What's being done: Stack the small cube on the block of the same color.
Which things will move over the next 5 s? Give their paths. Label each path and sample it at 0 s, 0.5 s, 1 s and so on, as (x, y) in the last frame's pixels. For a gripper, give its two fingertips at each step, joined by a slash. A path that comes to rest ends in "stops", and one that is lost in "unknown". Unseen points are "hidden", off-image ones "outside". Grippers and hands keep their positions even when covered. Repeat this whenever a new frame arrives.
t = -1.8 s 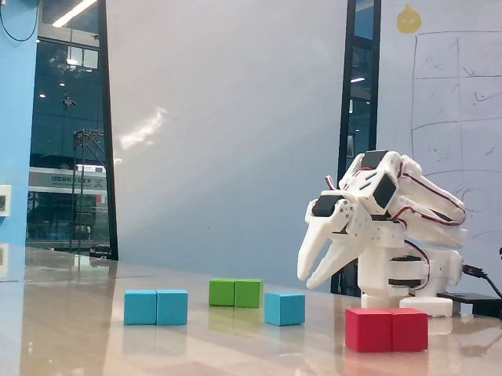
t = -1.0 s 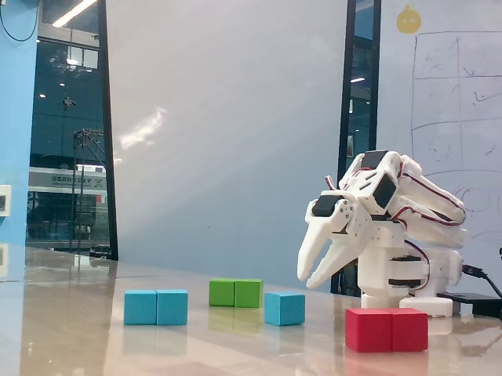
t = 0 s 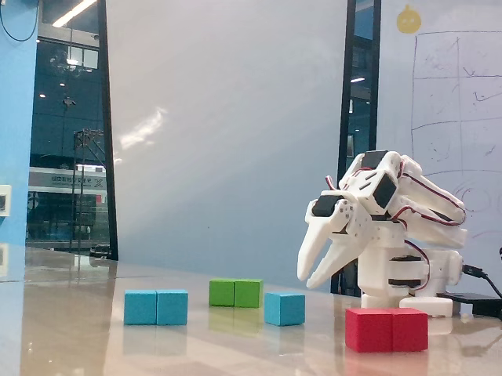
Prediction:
small blue cube: (284, 309) (284, 309) (284, 309) (284, 309) (284, 309) (284, 309) (284, 309) (283, 309) (283, 308) (283, 306) (270, 278)
gripper: (308, 286)/(304, 282) (310, 287)/(305, 283) (298, 216)/(293, 212) (301, 254)/(295, 253) (304, 275)/(281, 271) (309, 279)/(252, 271) (300, 293)/(240, 289) (301, 306)/(242, 305) (295, 312)/(265, 310) (295, 312)/(273, 310) (289, 285)/(267, 284)

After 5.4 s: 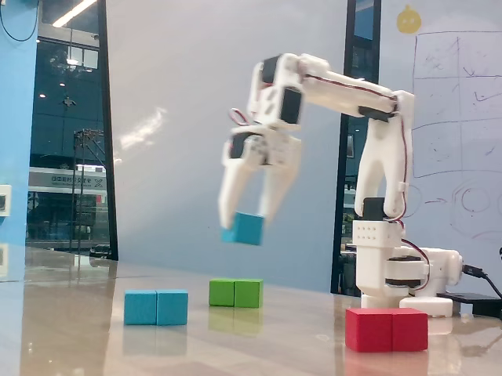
small blue cube: (242, 228) (218, 244) (194, 260) (170, 276) stops
gripper: (255, 235)/(231, 230) (194, 255)/(170, 251) (184, 278)/(159, 276) (184, 279)/(154, 276) (184, 276)/(126, 270) (176, 272)/(122, 266) (179, 261)/(128, 253) (230, 221)/(224, 219) (285, 229)/(284, 227) (312, 283)/(310, 282) (313, 286)/(312, 284)

